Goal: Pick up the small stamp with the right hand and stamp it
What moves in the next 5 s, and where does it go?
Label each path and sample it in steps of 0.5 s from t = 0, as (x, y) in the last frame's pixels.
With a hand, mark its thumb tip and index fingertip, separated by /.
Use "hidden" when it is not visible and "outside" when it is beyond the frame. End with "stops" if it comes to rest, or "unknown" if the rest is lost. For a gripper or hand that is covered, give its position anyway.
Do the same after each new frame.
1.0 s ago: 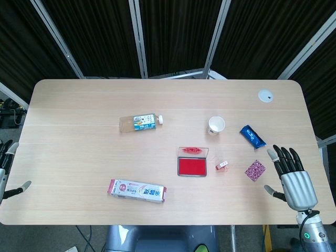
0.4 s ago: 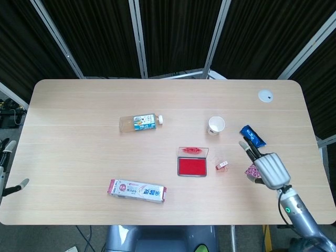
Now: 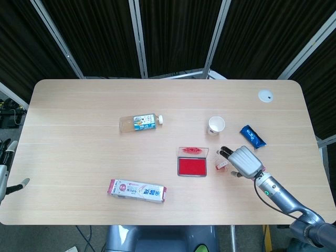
small red and white stamp: (222, 166) (222, 166) (222, 166) (220, 166) (207, 165) (199, 166) (198, 166) (202, 166) (212, 163) (224, 164) (226, 165)
left robot hand: (29, 179)/(17, 141) (30, 178)/(19, 141) (30, 178)/(20, 141) (31, 178)/(20, 141) (32, 178)/(22, 141) (31, 179)/(20, 142) (31, 179)/(21, 142) (32, 179)/(22, 142) stops
right robot hand: (232, 173)/(217, 152) (226, 171)/(215, 159) (224, 169)/(216, 160) (222, 169)/(216, 161) (209, 168)/(203, 160) (201, 168)/(193, 159) (199, 169)/(191, 160) (203, 168)/(195, 160) (214, 165)/(207, 157) (225, 167)/(220, 158) (228, 167)/(222, 159)

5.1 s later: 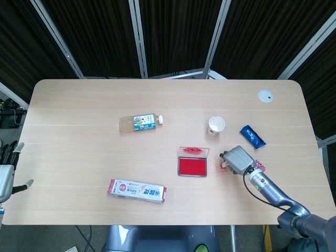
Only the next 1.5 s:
right robot hand: (228, 167)/(223, 159) (229, 169)/(220, 157) (237, 169)/(228, 150) (267, 183)/(271, 148)

